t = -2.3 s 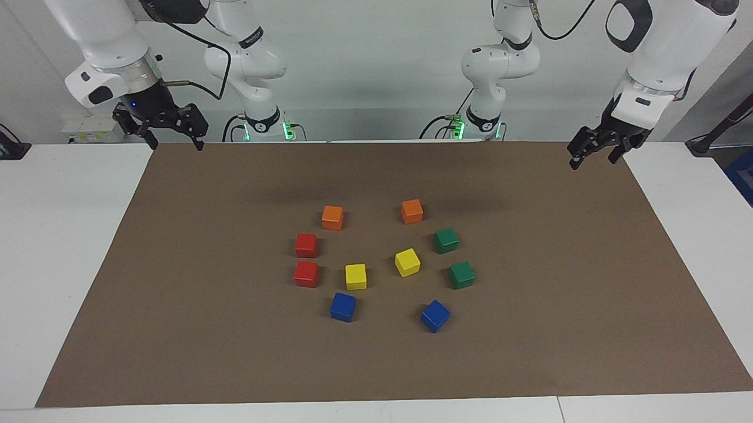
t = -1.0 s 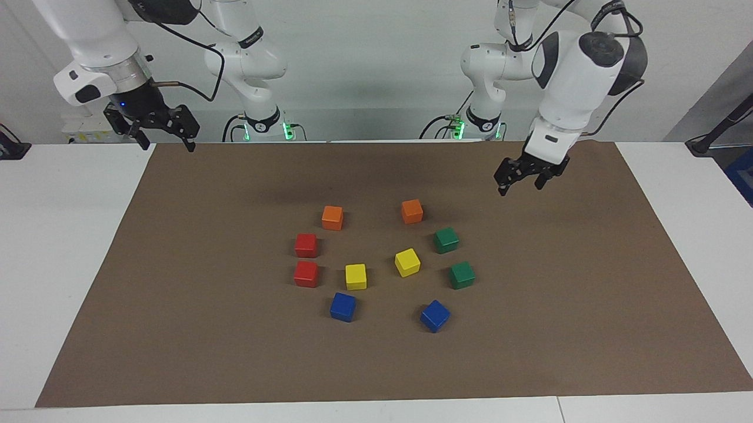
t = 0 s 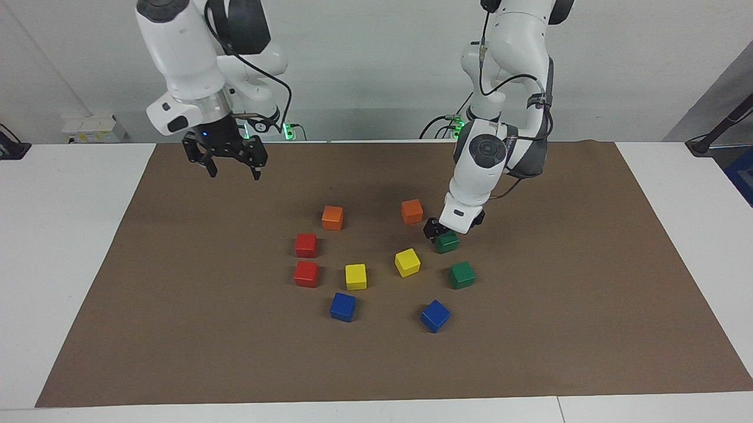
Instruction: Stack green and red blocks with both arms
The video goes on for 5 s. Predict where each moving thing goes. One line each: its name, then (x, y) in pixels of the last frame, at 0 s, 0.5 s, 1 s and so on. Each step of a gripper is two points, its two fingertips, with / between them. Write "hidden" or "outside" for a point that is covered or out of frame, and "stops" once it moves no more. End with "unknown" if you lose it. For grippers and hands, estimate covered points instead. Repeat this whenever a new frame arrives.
red block: (306, 244) (306, 244) (306, 244) (306, 244) (306, 244) (294, 245) (242, 252) (194, 268) (207, 265) stops
green block: (446, 240) (446, 240) (446, 240) (462, 239) (511, 235) (584, 229) (591, 235) stops
robot's left gripper: (434, 241)/(463, 233) (433, 248)/(461, 239) (433, 251)/(459, 242) (438, 251)/(454, 246) (503, 241)/(520, 237) (580, 235)/(597, 232) (583, 240)/(600, 239) (583, 243)/(600, 242) (584, 244)/(601, 243) (579, 243)/(609, 241) (584, 240)/(616, 238)
robot's right gripper: (214, 174)/(254, 177) (265, 232)/(301, 235) (284, 238)/(316, 243) (284, 239)/(315, 244) (290, 239)/(320, 243) (295, 243)/(313, 246) (216, 248)/(237, 248) (186, 265)/(207, 263) (200, 262)/(220, 261) (199, 261)/(219, 260) (191, 252)/(227, 249)

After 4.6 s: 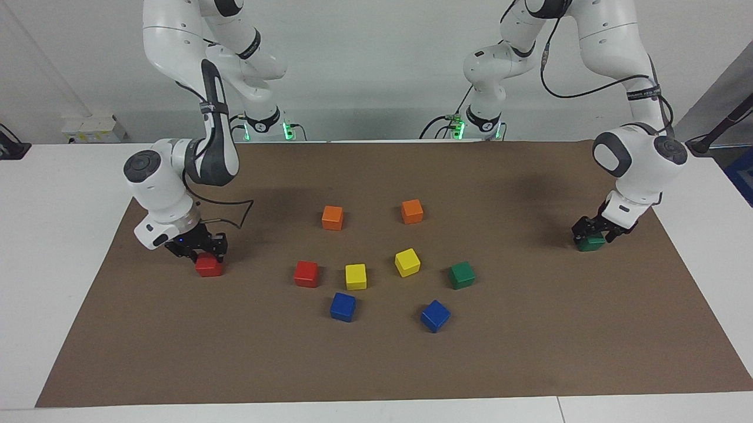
green block: (461, 275) (461, 275) (461, 275) (461, 275) (461, 275) (461, 275) (504, 267) (575, 243) (597, 233) (606, 229) (601, 230)
robot's left gripper: (579, 243)/(609, 241) (579, 240)/(612, 238) (495, 251)/(527, 244) (458, 275)/(490, 268) (450, 283)/(480, 275) (452, 282)/(470, 278) (477, 279)/(495, 274) (566, 245)/(586, 242) (601, 229)/(620, 229) (597, 232)/(616, 232) (593, 234)/(611, 234)
robot's right gripper: (198, 261)/(220, 260) (190, 249)/(227, 246) (262, 252)/(299, 255) (276, 275)/(310, 280) (294, 280)/(326, 286) (292, 279)/(325, 286) (292, 279)/(325, 285) (292, 278)/(324, 284) (289, 274)/(321, 281) stops

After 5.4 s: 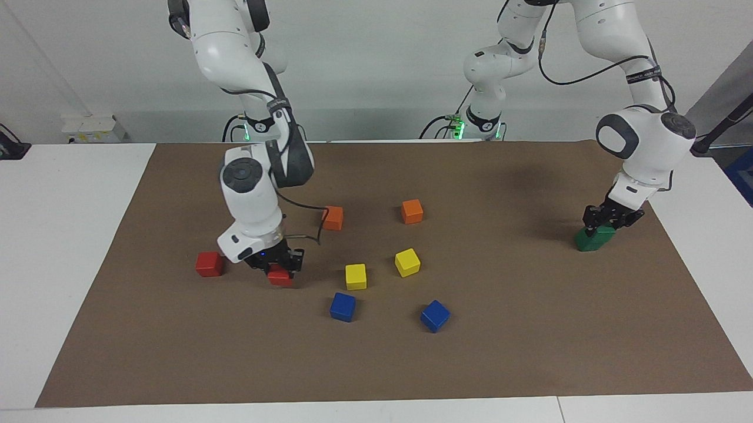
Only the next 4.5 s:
red block: (280, 274) (206, 266) (191, 260) (200, 257) stops
robot's left gripper: (591, 235)/(609, 234) (591, 235)/(610, 234) (587, 233)/(618, 232) (610, 225)/(644, 225) (610, 193)/(644, 190) (596, 162)/(631, 158) (575, 158)/(612, 155) (569, 155)/(605, 151) stops
robot's right gripper: (270, 275)/(290, 276) (184, 267)/(206, 265) (184, 265)/(205, 264) (190, 259)/(211, 258) (191, 258)/(212, 257) (188, 258)/(215, 257) (183, 257)/(219, 255) (178, 214)/(220, 212) (177, 179)/(218, 177) (163, 167)/(206, 165)

